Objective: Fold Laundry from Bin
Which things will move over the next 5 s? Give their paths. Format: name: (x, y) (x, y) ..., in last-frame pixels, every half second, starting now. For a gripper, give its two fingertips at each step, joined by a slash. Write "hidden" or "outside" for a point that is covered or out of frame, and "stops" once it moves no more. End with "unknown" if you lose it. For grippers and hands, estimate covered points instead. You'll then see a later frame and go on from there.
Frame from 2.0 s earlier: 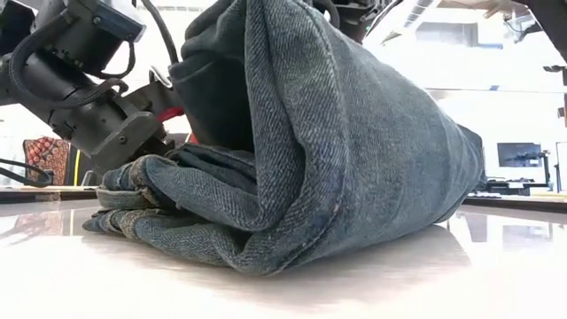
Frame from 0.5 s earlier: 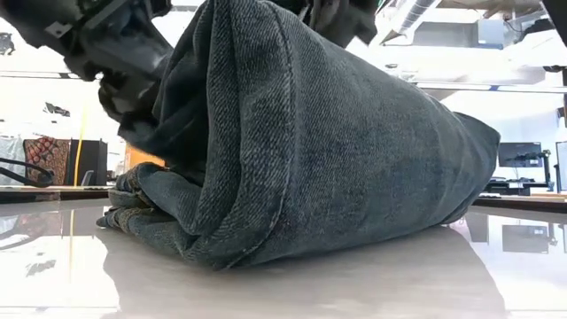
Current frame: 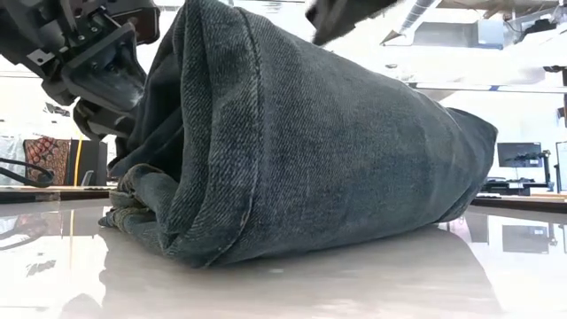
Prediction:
blue denim jeans: (291, 144) (287, 144) (299, 149) (299, 154) (299, 154) (299, 154) (299, 154) (297, 154) (294, 154) (295, 156) (298, 159)
left gripper: (170, 138)/(159, 149) (159, 159)/(149, 168) (170, 183)/(158, 191) (170, 183)/(158, 191) (170, 183)/(158, 192) (170, 183)/(158, 192) (170, 183)/(158, 192) (174, 138)/(167, 152) (178, 92)/(175, 111) (175, 181)/(164, 187) (182, 185)/(171, 190)
right gripper: (313, 41)/(319, 45) (332, 111)/(341, 115) (341, 151)/(354, 155) (341, 137)/(354, 142) (341, 143)/(354, 148) (341, 149)/(354, 154) (341, 155)/(354, 159) (341, 164)/(354, 168) (341, 173)/(354, 177) (342, 169)/(355, 174) (344, 153)/(356, 157)

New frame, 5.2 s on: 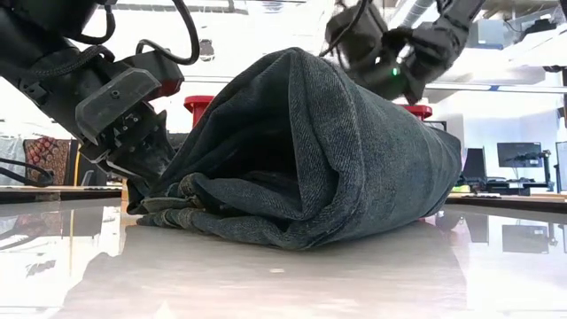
blue denim jeans: (299, 159) (299, 160) (299, 160) (302, 161) (308, 164) (310, 167) (312, 174) (317, 186) (323, 200) (306, 195) (289, 189)
left gripper: (184, 186)/(174, 191) (184, 186)/(174, 191) (184, 186)/(174, 191) (185, 186)/(174, 191) (186, 185)/(175, 191) (186, 184)/(175, 191) (187, 184)/(177, 191) (186, 186)/(176, 192) (184, 189)/(174, 195) (144, 137)/(129, 149) (104, 84)/(84, 103)
right gripper: (346, 146)/(357, 151) (332, 132)/(343, 137) (330, 111)/(340, 117) (345, 88)/(352, 97) (355, 81)/(362, 90) (336, 87)/(346, 100) (328, 36)/(334, 49) (316, 59)/(323, 70) (292, 152)/(306, 164) (276, 135)/(288, 145) (260, 117)/(270, 126)

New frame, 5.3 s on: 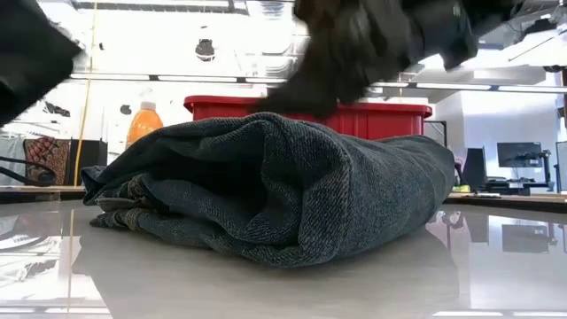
blue denim jeans: (279, 186) (308, 186) (316, 185) (315, 184) (315, 184) (315, 184) (309, 189) (302, 191) (313, 187) (333, 185) (335, 189)
left gripper: (80, 53)/(58, 75) (118, 126)/(83, 139) (123, 135)/(90, 144) (45, 91)/(21, 120) (62, 110)/(27, 151) (106, 145)/(55, 195) (135, 165)/(85, 229) (134, 163)/(89, 239) (84, 122)/(50, 170) (63, 89)/(37, 94) (214, 157)/(167, 164)
right gripper: (250, 106)/(259, 114) (309, 135)/(324, 140) (271, 102)/(280, 111) (233, 115)/(241, 123) (234, 125)/(243, 132) (241, 130)/(250, 136) (276, 161)/(290, 167) (297, 182)/(315, 186) (295, 172)/(313, 177) (298, 150)/(313, 155) (339, 124)/(348, 131)

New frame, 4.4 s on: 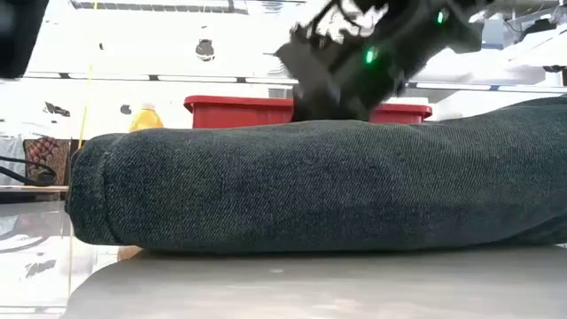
blue denim jeans: (332, 184) (335, 188) (336, 175) (337, 151) (332, 172) (306, 174) (279, 168) (275, 191) (263, 181) (265, 180) (270, 179)
left gripper: (25, 73)/(4, 78) (218, 155)/(167, 159) (196, 136)/(161, 148) (170, 96)/(149, 113) (277, 39)/(273, 50) (261, 151)/(248, 158) (244, 43)/(239, 50) (221, 153)/(210, 158) (200, 101)/(193, 104) (217, 136)/(207, 141) (234, 126)/(224, 130)
right gripper: (292, 159)/(310, 164) (319, 113)/(326, 121) (387, 136)/(401, 145) (434, 137)/(452, 151) (434, 151)/(452, 164) (403, 173)/(416, 184) (359, 118)/(366, 125) (379, 158)/(390, 164) (349, 109)/(355, 116) (364, 168)/(377, 173) (353, 143)/(364, 150)

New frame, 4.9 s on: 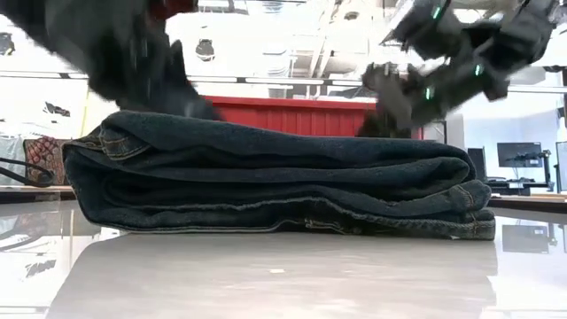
blue denim jeans: (270, 179) (270, 179) (266, 183) (270, 182) (275, 181) (320, 183) (393, 186) (465, 189) stops
left gripper: (232, 133)/(221, 137) (239, 97)/(232, 98) (199, 159)/(190, 164) (202, 126)/(196, 131) (205, 92)/(202, 98) (203, 79)/(202, 86) (200, 81)/(198, 87) (197, 82)/(194, 88) (197, 82)/(194, 88) (197, 82)/(194, 88) (198, 86)/(195, 92)
right gripper: (350, 151)/(363, 157) (365, 114)/(369, 121) (394, 170)/(406, 180) (331, 131)/(340, 140) (268, 92)/(275, 101) (282, 99)/(290, 109) (347, 136)/(357, 150) (412, 173)/(425, 191) (412, 171)/(425, 185) (399, 148)/(411, 151) (365, 118)/(378, 120)

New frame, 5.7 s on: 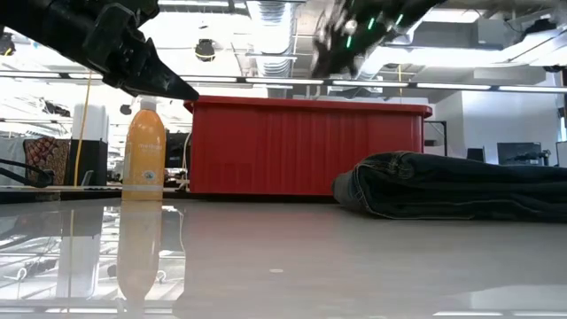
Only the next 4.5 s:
black garment: hidden hidden hidden hidden (312, 55) (389, 77) (419, 114) (361, 152) (338, 163) (341, 168)
left gripper: (199, 95)/(196, 100) (199, 101)/(195, 106) (196, 105)/(193, 110) (193, 107)/(190, 113) (198, 99)/(194, 104) (199, 94)/(196, 100) (197, 92)/(194, 100) (198, 74)/(195, 84) (228, 51)/(220, 68) (261, 60)/(244, 87)
right gripper: (312, 77)/(326, 81) (301, 123)/(318, 127) (300, 143)/(315, 147) (306, 146)/(315, 149) outside outside outside outside outside (310, 66)/(337, 71)

